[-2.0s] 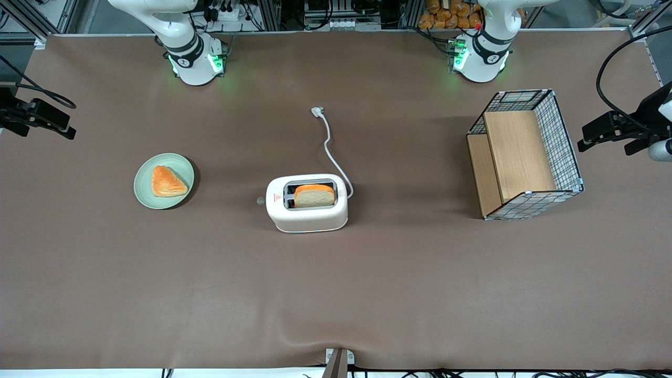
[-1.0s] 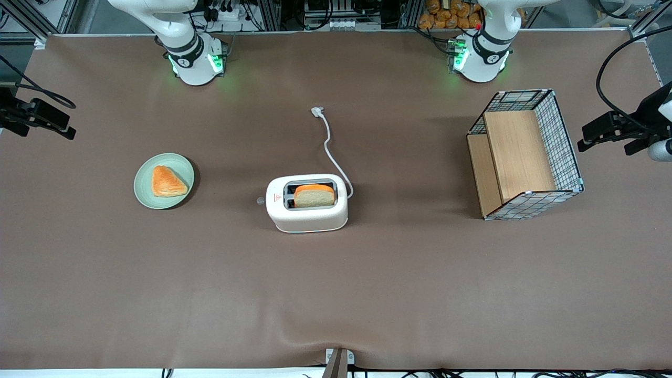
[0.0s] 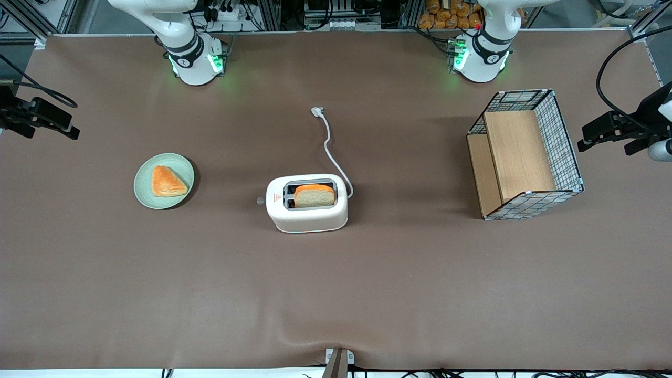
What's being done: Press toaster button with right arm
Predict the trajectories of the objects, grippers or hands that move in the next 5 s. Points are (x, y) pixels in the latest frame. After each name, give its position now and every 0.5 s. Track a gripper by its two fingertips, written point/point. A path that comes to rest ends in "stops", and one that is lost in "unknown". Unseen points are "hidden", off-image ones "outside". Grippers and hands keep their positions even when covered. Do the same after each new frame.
gripper: (36, 135)/(77, 136) (47, 143)/(88, 142) (58, 146)/(97, 144) (87, 157)/(119, 155) (139, 167)/(144, 167) (193, 181)/(193, 181) (232, 190)/(232, 190) (245, 194)/(245, 194) (256, 199)/(256, 200) (260, 202)/(260, 202) (261, 203)/(261, 203)

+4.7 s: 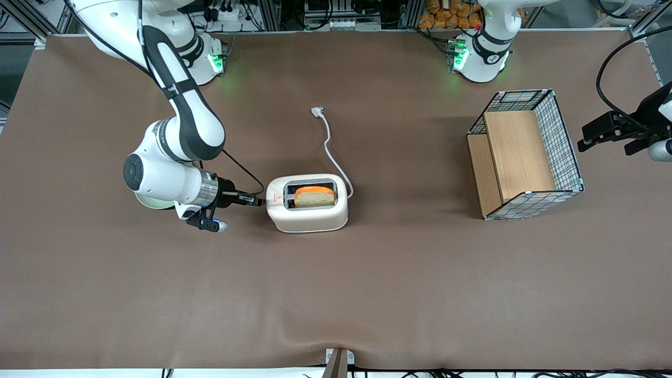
gripper: (260, 203)/(260, 203) (261, 204)/(262, 204) (264, 208)/(264, 208) (264, 209)/(264, 209) (264, 209)/(264, 209) (251, 211)/(252, 211) (219, 218)/(230, 219) (154, 227)/(183, 224) (80, 210)/(115, 206) (39, 148)/(82, 151) (41, 144)/(84, 147)

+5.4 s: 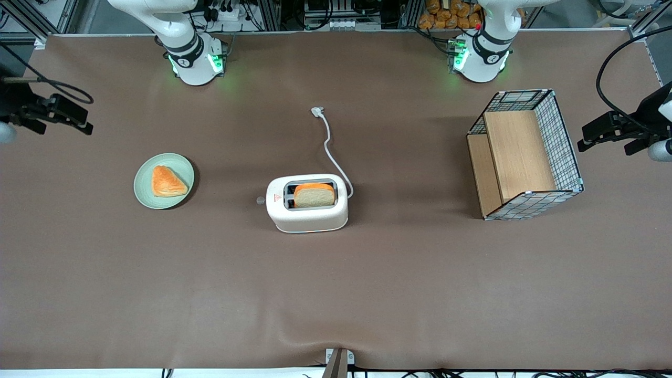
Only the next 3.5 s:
gripper: (48, 131)/(91, 131) (40, 130)/(85, 128) stops

